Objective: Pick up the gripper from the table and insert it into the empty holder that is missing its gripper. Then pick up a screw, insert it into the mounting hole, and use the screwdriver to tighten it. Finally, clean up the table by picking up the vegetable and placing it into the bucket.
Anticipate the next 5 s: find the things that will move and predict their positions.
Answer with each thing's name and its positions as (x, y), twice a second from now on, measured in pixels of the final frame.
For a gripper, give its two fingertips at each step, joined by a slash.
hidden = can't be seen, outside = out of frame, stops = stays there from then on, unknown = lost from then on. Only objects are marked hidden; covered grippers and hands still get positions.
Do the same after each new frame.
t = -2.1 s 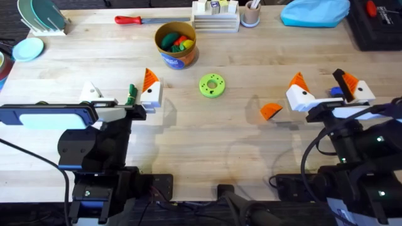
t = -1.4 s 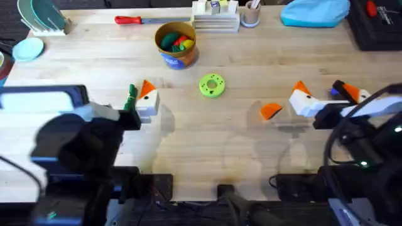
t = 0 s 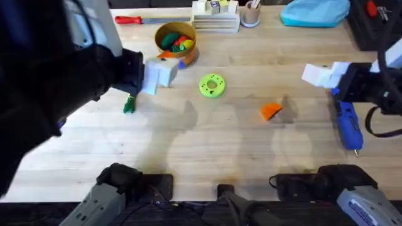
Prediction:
left gripper: (113, 56)/(168, 51) (136, 11)/(210, 1) (151, 9)/(222, 16) (163, 38)/(230, 76) (169, 74)/(224, 110) (175, 85)/(224, 122) stops
right gripper: (305, 77)/(335, 72) (300, 106)/(330, 99) (300, 121)/(330, 114) (300, 121)/(330, 114) (300, 121)/(330, 114) (300, 121)/(330, 114) (299, 118)/(329, 111) (299, 115)/(329, 108) (281, 113)/(311, 107) (261, 119)/(290, 114) (263, 113)/(284, 117)

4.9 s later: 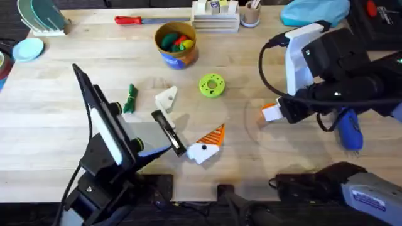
orange gripper finger: (271, 111) (268, 111) (252, 65) (209, 82) (194, 95) (186, 99) (175, 98) (171, 98) (172, 97) (177, 97) (178, 97)
left gripper: (176, 87)/(224, 124) (176, 87)/(224, 124) (177, 87)/(225, 125) (179, 88)/(227, 125) (177, 88)/(226, 121) (175, 87)/(225, 118) (169, 87)/(219, 111) (165, 87)/(216, 107) (172, 87)/(217, 107) (189, 89)/(220, 110) (193, 89)/(220, 111)
right gripper: (263, 113)/(286, 117) (265, 112)/(273, 116) (252, 65)/(259, 69) (210, 78)/(217, 84) (200, 88)/(205, 96) (191, 93)/(197, 100) (175, 91)/(181, 98) (168, 90)/(175, 98) (168, 83)/(180, 96) (172, 79)/(191, 90) (188, 60)/(210, 68)

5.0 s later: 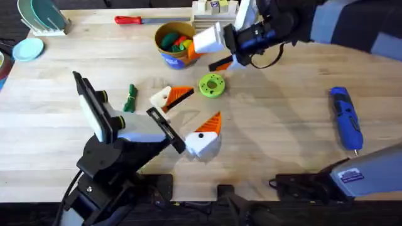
orange gripper finger: (178, 97) (178, 97) (178, 97) (178, 97) (178, 98) (178, 98) (182, 100) (187, 103) stops
small black screw: (212, 92) (212, 92) (212, 92) hidden hidden hidden (210, 63) hidden hidden hidden hidden
left gripper: (193, 89)/(220, 111) (193, 89)/(220, 111) (193, 89)/(220, 111) (193, 89)/(220, 111) (194, 90)/(220, 111) (194, 91)/(220, 112) (199, 94)/(223, 119) (204, 98)/(227, 127) stops
right gripper: (188, 60)/(210, 68) (198, 81)/(215, 88) (204, 89)/(215, 94) (208, 91)/(213, 94) (212, 89)/(216, 91) (220, 82)/(224, 85) (214, 68)/(218, 71) (190, 80)/(194, 82) (176, 94)/(179, 96) (174, 95)/(178, 98) (173, 100)/(177, 103)

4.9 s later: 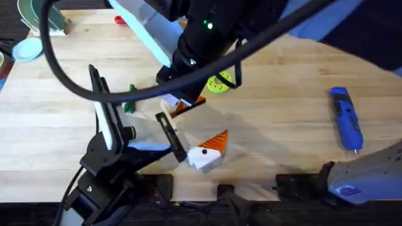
orange gripper finger: (188, 104) (188, 104) (188, 104) (188, 104) (188, 104) (191, 107) (196, 113) (200, 116) stops
small black screw: hidden hidden hidden hidden (176, 102) (178, 107) (182, 114) (185, 118) stops
left gripper: (205, 99)/(227, 129) (205, 99)/(227, 129) (205, 99)/(227, 129) (205, 99)/(227, 129) (205, 99)/(227, 129) (208, 103)/(224, 125) (213, 108)/(220, 118) (215, 112)/(217, 114) stops
right gripper: (173, 100)/(177, 102) (173, 101)/(177, 103) (172, 101)/(181, 99) (170, 100)/(186, 92) (203, 96)/(228, 75) (240, 107)/(267, 77) (263, 129)/(287, 96) (282, 120)/(314, 94) (314, 95)/(357, 87) (332, 100)/(372, 100) (329, 108)/(365, 106)

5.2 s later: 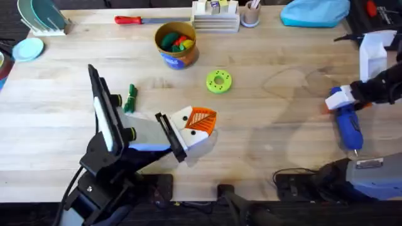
blue electric screwdriver: (347, 120) (347, 118) (336, 99) (320, 69) (304, 38) (254, 45) (201, 62) (197, 58) (195, 60) (196, 60) (201, 54)
right gripper: (327, 109)/(362, 107) (334, 105)/(358, 106) (330, 83)/(351, 85) (321, 50)/(341, 50) (312, 16)/(331, 14) (252, 26)/(278, 11) (187, 64)/(212, 38) (180, 59)/(207, 33) (179, 61)/(205, 35) (179, 61)/(205, 35) (184, 55)/(211, 30)

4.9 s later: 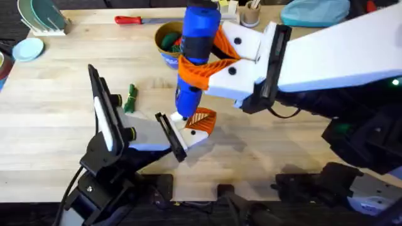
orange gripper finger: (200, 116) (200, 116) (200, 116) (200, 116) (195, 111) (189, 104) (179, 100) (145, 96) (113, 94) hidden hidden
small black screw: (185, 118) (185, 118) (185, 118) (185, 118) (181, 112) (176, 102) (166, 100) (153, 97) hidden hidden hidden
blue electric screwdriver: (196, 60) (220, 31) (249, 38) (280, 54) (283, 57) (280, 54) stops
left gripper: (215, 112)/(217, 114) (215, 112)/(217, 114) (215, 112)/(217, 114) (215, 112)/(217, 114) (212, 107)/(221, 120) (206, 100)/(227, 129) (196, 95)/(220, 119) (160, 88)/(192, 96) (120, 90)/(161, 88) (105, 96)/(151, 92) (94, 100)/(140, 94)
right gripper: (179, 61)/(205, 35) (202, 33)/(232, 10) (233, 43)/(252, 23) (267, 64)/(271, 47) (269, 72)/(273, 50) (259, 79)/(272, 49) (251, 80)/(271, 57) (246, 73)/(271, 59) (242, 68)/(267, 55) stops

